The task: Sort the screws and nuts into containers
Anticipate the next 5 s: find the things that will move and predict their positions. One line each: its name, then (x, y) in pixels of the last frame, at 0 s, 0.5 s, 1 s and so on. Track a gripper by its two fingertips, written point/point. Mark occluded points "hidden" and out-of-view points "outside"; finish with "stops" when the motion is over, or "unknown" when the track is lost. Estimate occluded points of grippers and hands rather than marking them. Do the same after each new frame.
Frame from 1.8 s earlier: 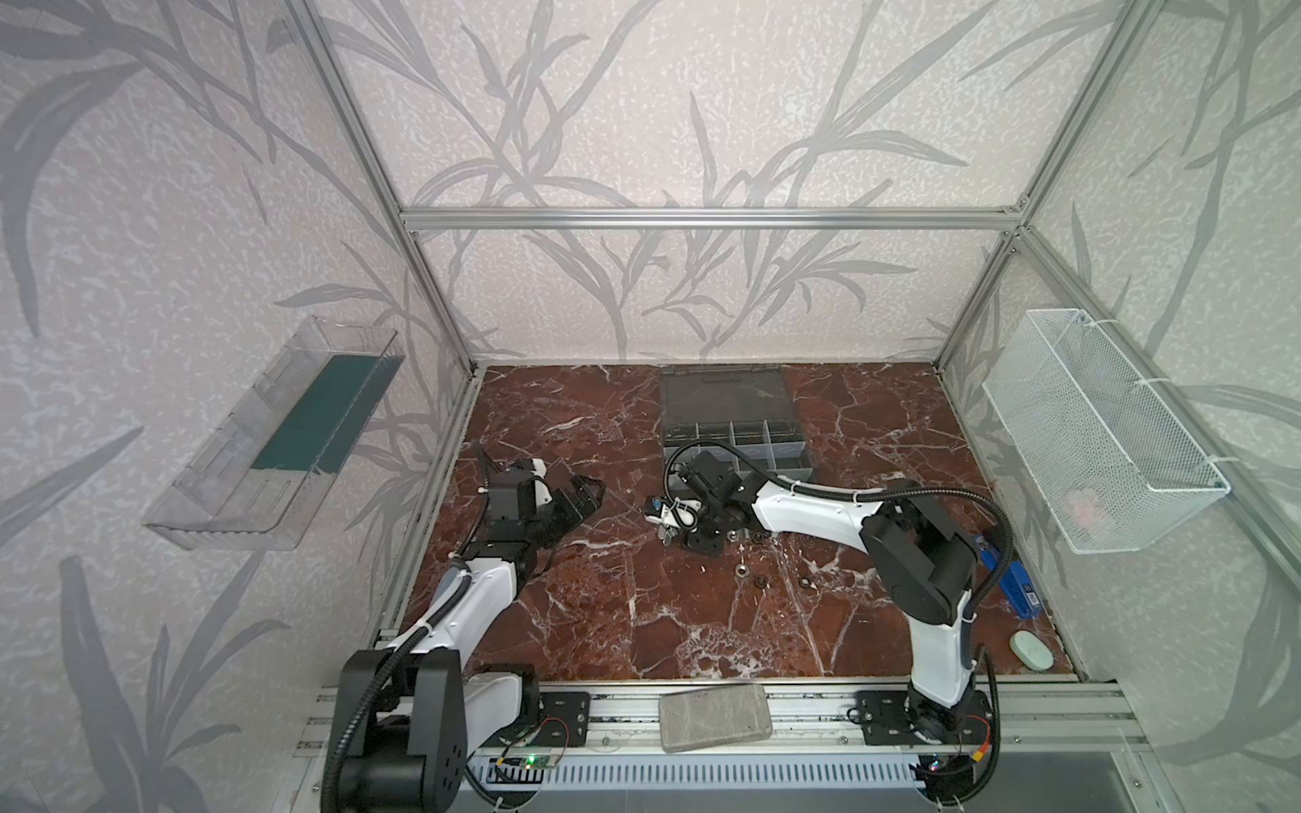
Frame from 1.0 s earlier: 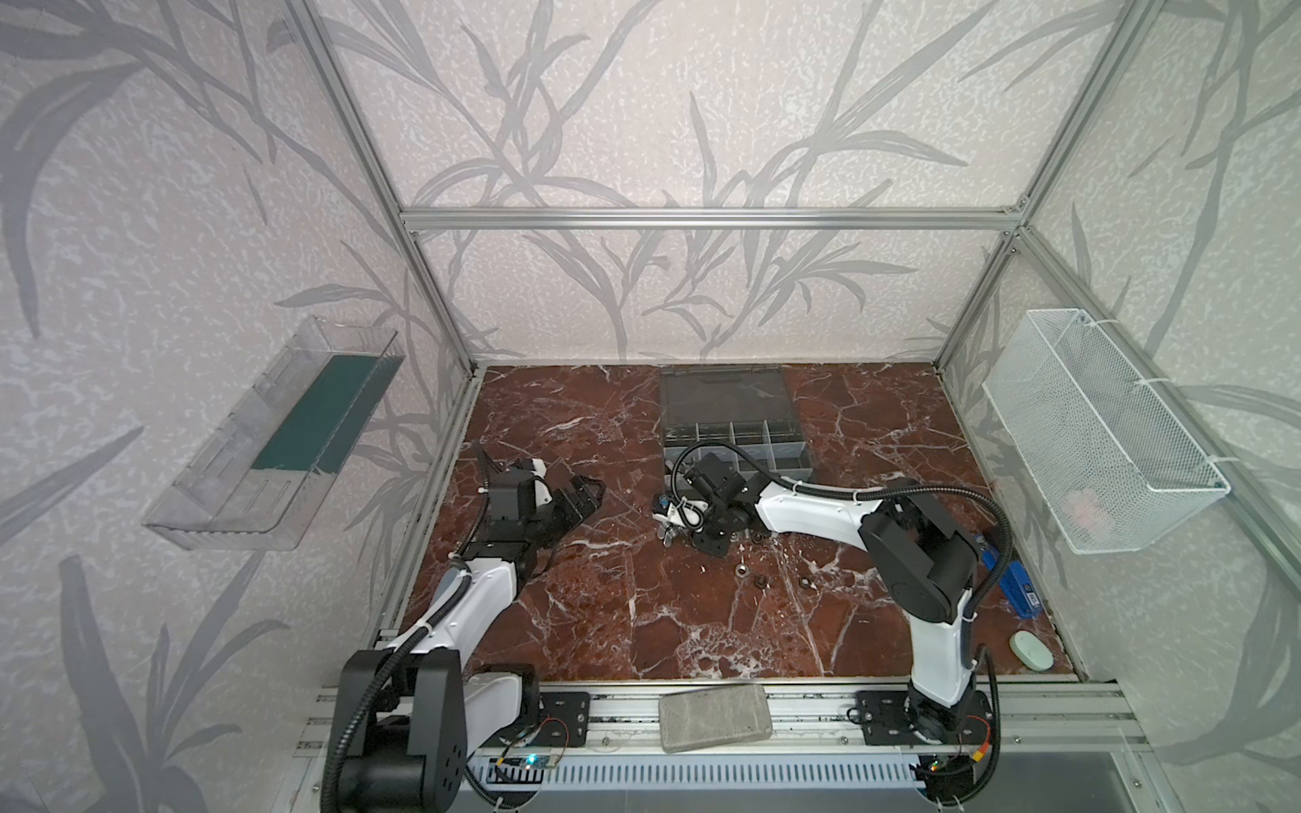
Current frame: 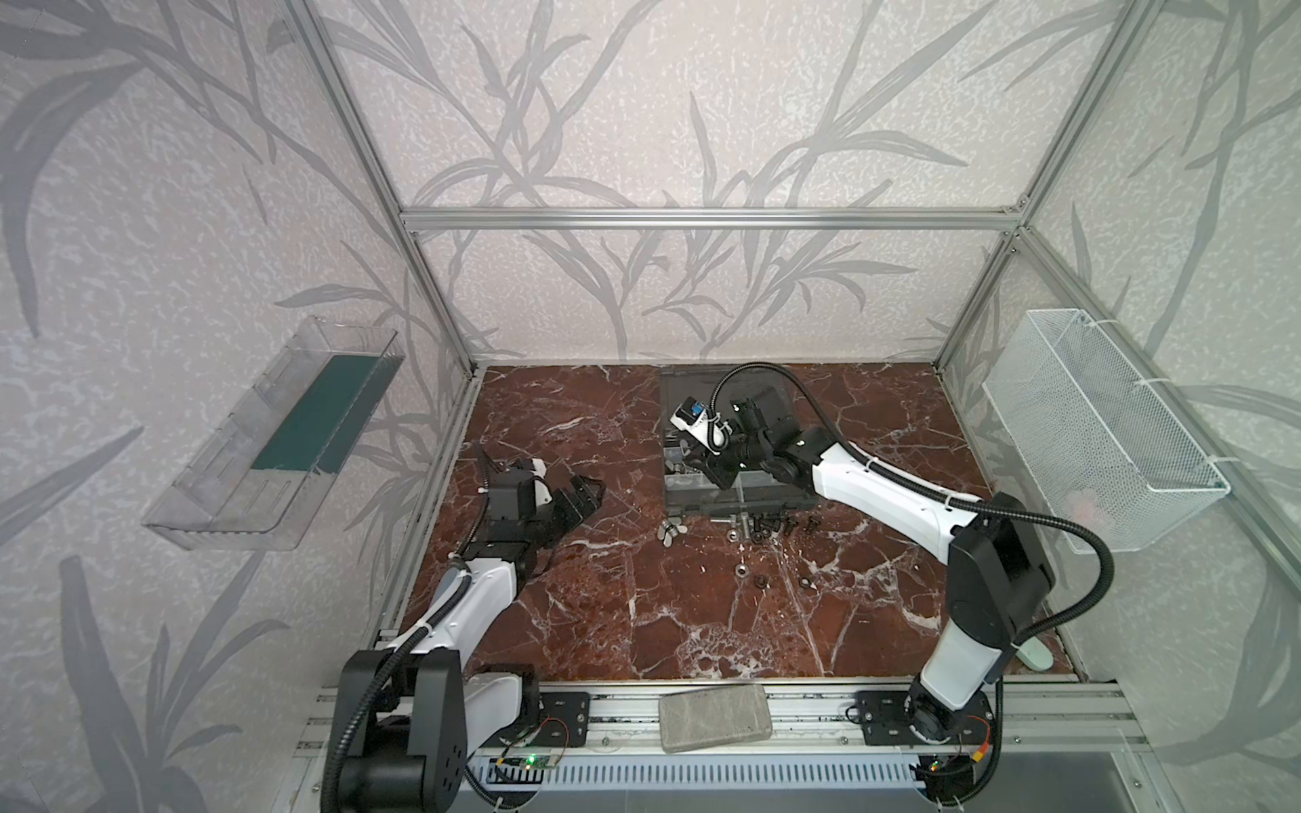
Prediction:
right gripper: (689, 467)/(693, 459) (677, 459)/(681, 451) (676, 468)/(681, 459) (674, 476)/(681, 464) (682, 511)/(688, 497) (679, 530)/(686, 516) (669, 539)/(676, 525) (660, 547)/(668, 533) (662, 551)/(670, 539) (667, 557)/(676, 545) (678, 560)/(685, 548)

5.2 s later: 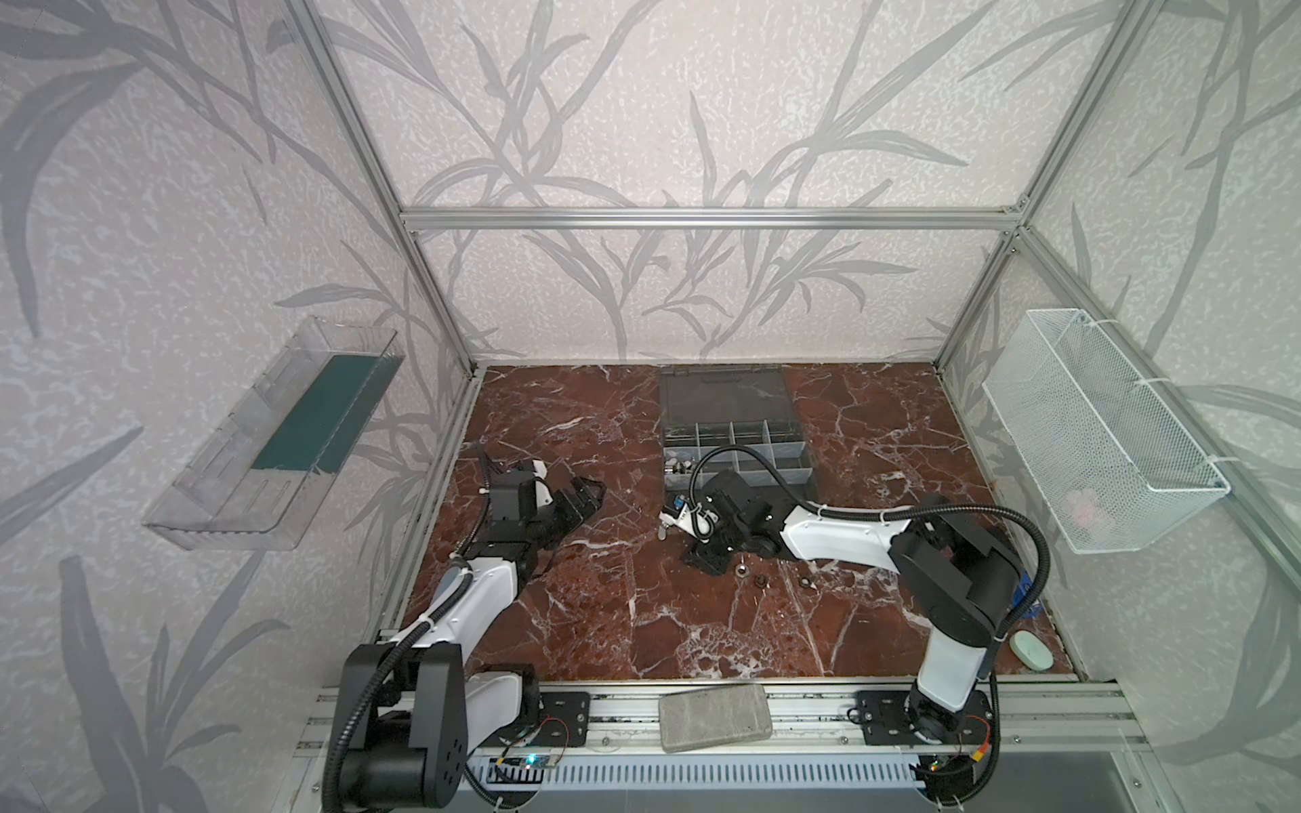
left gripper: (604, 490)/(588, 480) (606, 496)/(589, 484) (644, 523)/(634, 506) (670, 541)/(668, 520) (674, 544)/(677, 526) (670, 541)/(673, 526) (671, 542)/(674, 530) (670, 542)/(672, 532) (657, 541)/(659, 530) (671, 470)/(671, 461) (681, 467)/(681, 459)
right gripper: (683, 561)/(689, 549) (687, 545)/(693, 533) (707, 530)/(713, 518) (723, 525)/(729, 513) (733, 528)/(740, 515) stops

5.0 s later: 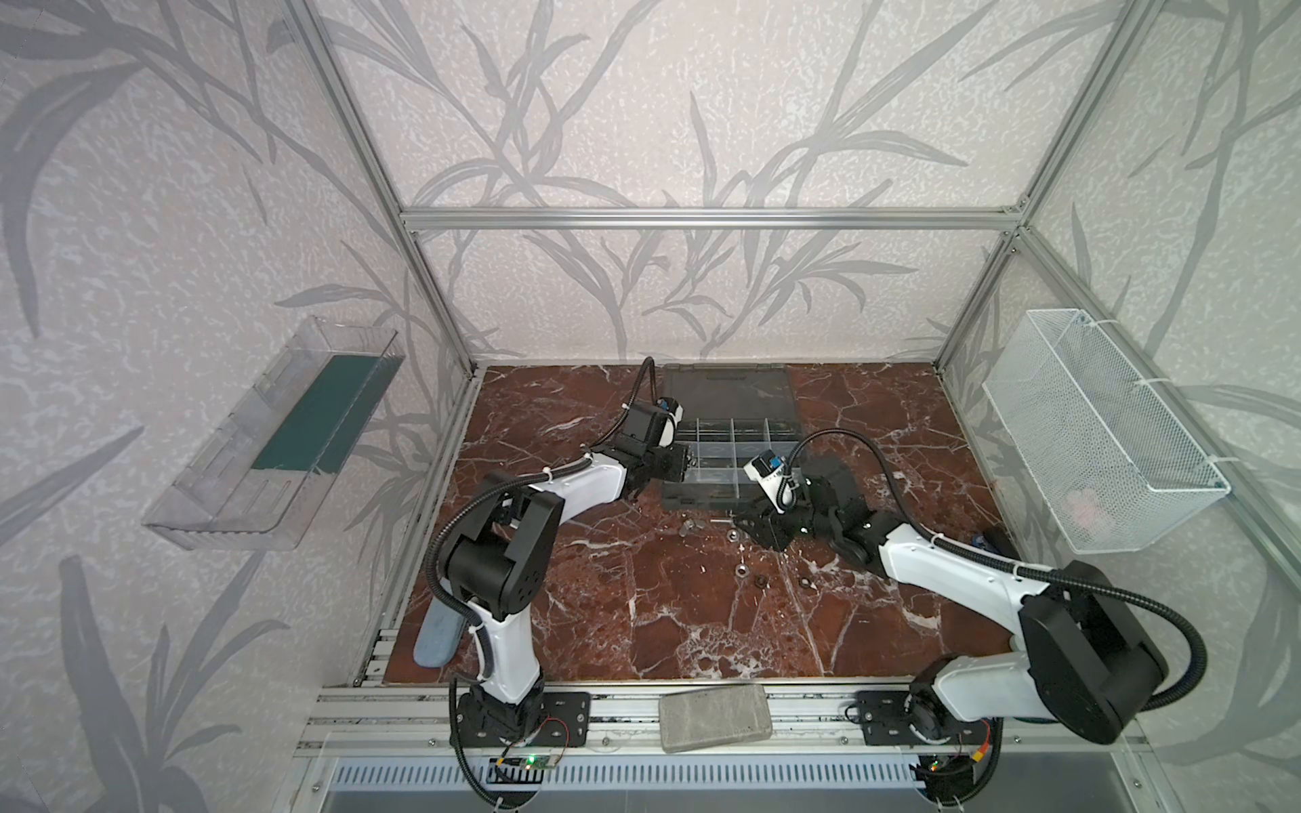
left gripper: (681, 467)/(681, 459) (683, 471)/(683, 456) (676, 511)/(681, 493) (678, 550)/(685, 532) (684, 556)/(692, 538) (689, 552)/(697, 534) stops

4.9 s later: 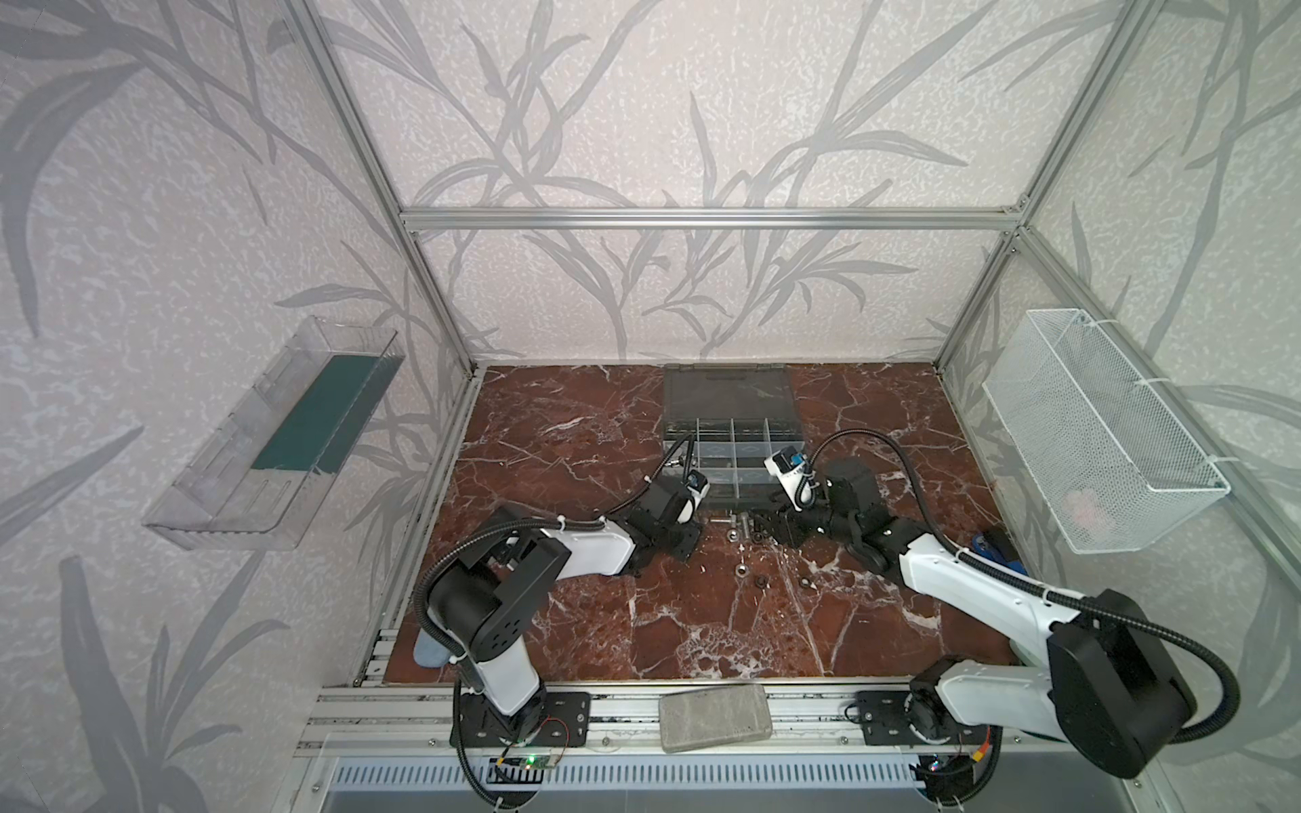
silver wing nut: hidden (689, 530) hidden hidden hidden hidden (687, 461) stops
left gripper: (693, 543)/(697, 533) (681, 549)/(685, 539) (667, 482)/(669, 472) (681, 472)/(683, 461) (683, 467)/(686, 456) (685, 467)/(689, 451) (679, 459)/(681, 441) (664, 492)/(663, 473) (653, 516)/(650, 494) stops
right gripper: (756, 526)/(762, 514) (758, 524)/(764, 512) (762, 524)/(768, 512) (766, 526)/(773, 514) (768, 529)/(774, 517) (768, 530)/(774, 518) (768, 533)/(774, 520) (765, 540)/(768, 525) (756, 553)/(756, 537) (744, 567)/(742, 551) (738, 571)/(738, 555)

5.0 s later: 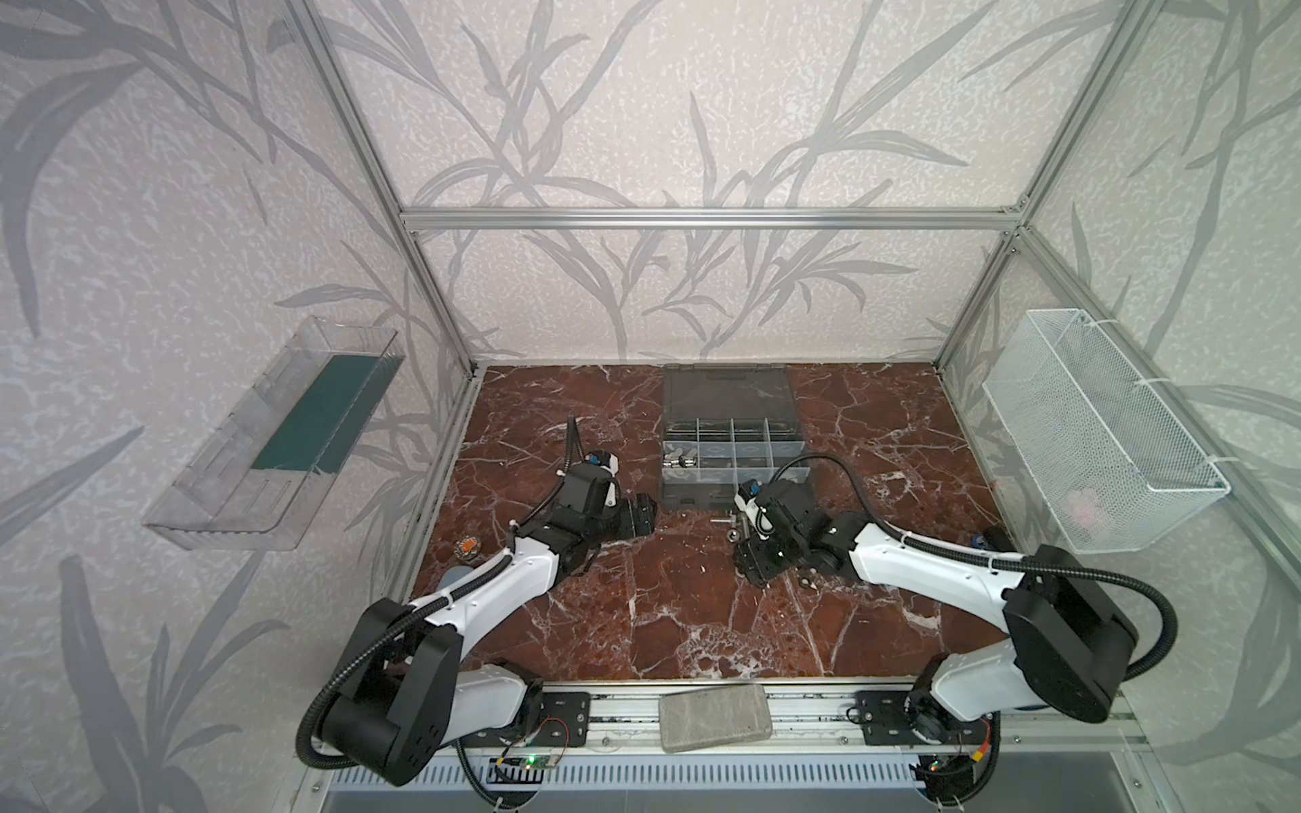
right gripper: (738, 571)/(738, 555) (729, 578)/(731, 562) (733, 581)/(735, 566) (737, 581)/(739, 570) (738, 579)/(740, 571) (733, 552)/(735, 543) (727, 485)/(729, 477) (724, 450)/(726, 442) (717, 457)/(719, 448) (716, 461)/(716, 449) (725, 499)/(724, 485)

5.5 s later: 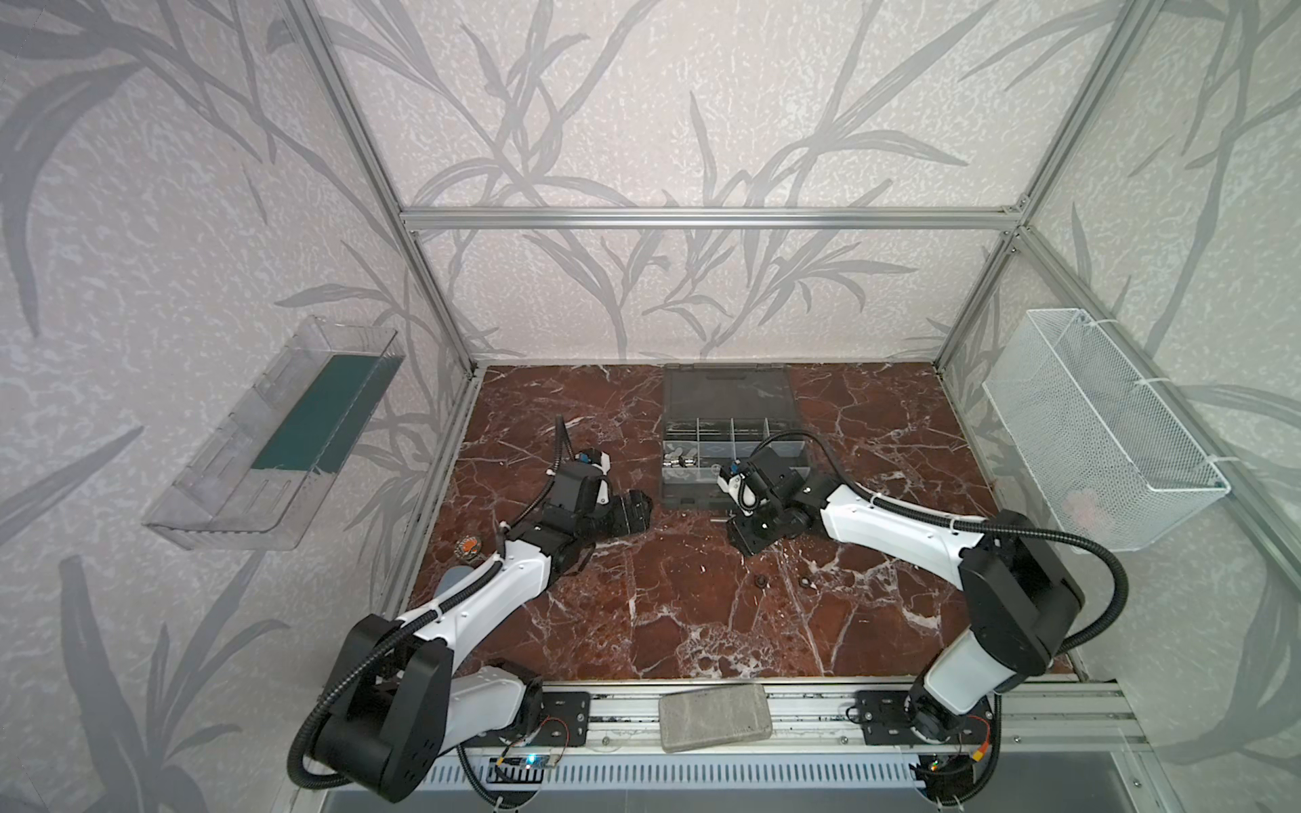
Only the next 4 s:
right gripper: (738, 547)/(734, 530) (726, 551)/(722, 535) (724, 549)/(722, 533) (726, 546)/(724, 535) (728, 545)/(726, 537) (729, 538)/(727, 530) (723, 497)/(722, 489) (718, 455)/(718, 447) (714, 460)/(714, 450)

